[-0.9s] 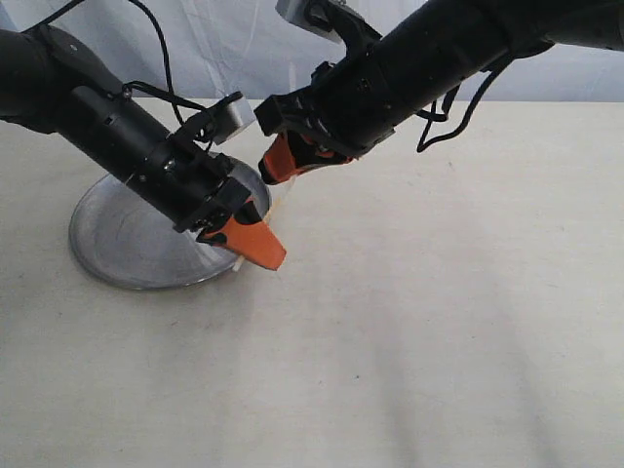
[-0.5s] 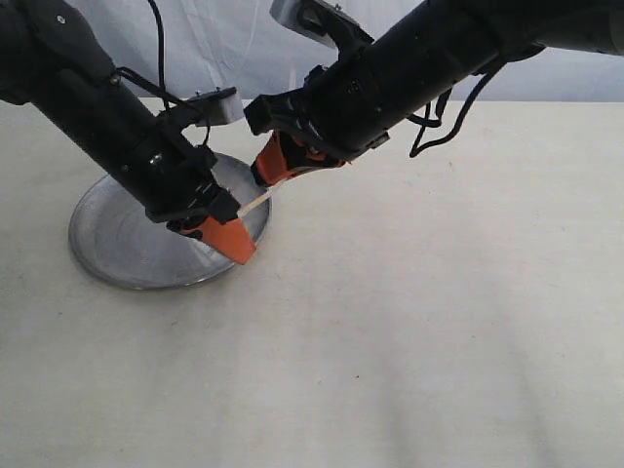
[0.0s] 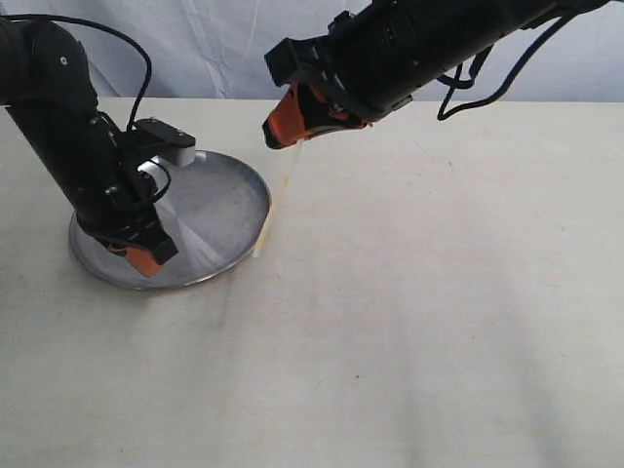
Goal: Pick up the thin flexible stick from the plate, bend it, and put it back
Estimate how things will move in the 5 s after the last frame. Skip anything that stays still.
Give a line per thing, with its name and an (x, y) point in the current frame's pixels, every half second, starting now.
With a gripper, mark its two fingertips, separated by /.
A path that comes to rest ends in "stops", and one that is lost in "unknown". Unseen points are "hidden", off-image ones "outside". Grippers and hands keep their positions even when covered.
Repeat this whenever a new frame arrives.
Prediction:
thin pale flexible stick: (280, 197) (280, 196) (262, 204) (240, 210) (218, 216) (210, 217) stops
robot's left gripper: (157, 272)/(158, 273) (162, 270)/(162, 270) (148, 246)/(148, 246) (117, 227)/(117, 227) (93, 218)/(94, 218) (100, 219)/(101, 220) (102, 217)/(103, 218) (101, 215)/(102, 215) (78, 112)/(79, 112) outside outside
robot's right gripper: (265, 139)/(266, 139) (266, 135)/(268, 135) (252, 145)/(253, 145) (224, 133)/(226, 134) (156, 134)/(157, 135) (160, 180)/(194, 190) (148, 158)/(190, 163) (162, 169)/(206, 166) (278, 109)/(279, 109) (401, 30)/(401, 30) (587, 87)/(587, 87)

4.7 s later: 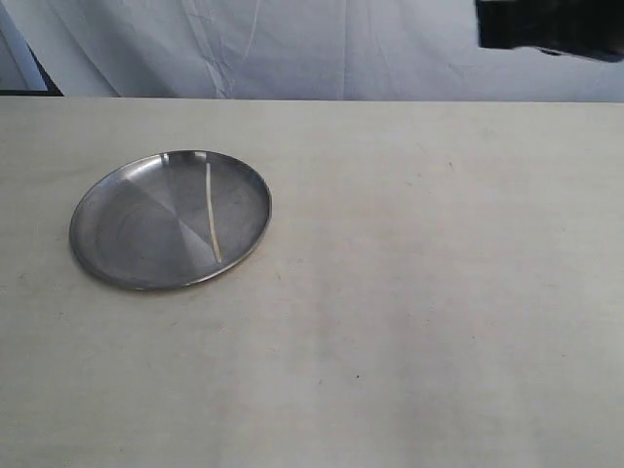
robot's right gripper: outside (581, 155)/(581, 155) (534, 273)/(534, 273) (531, 345)/(531, 345) (523, 394)/(523, 394) (532, 378)/(532, 378) (590, 341)/(590, 341) outside stops

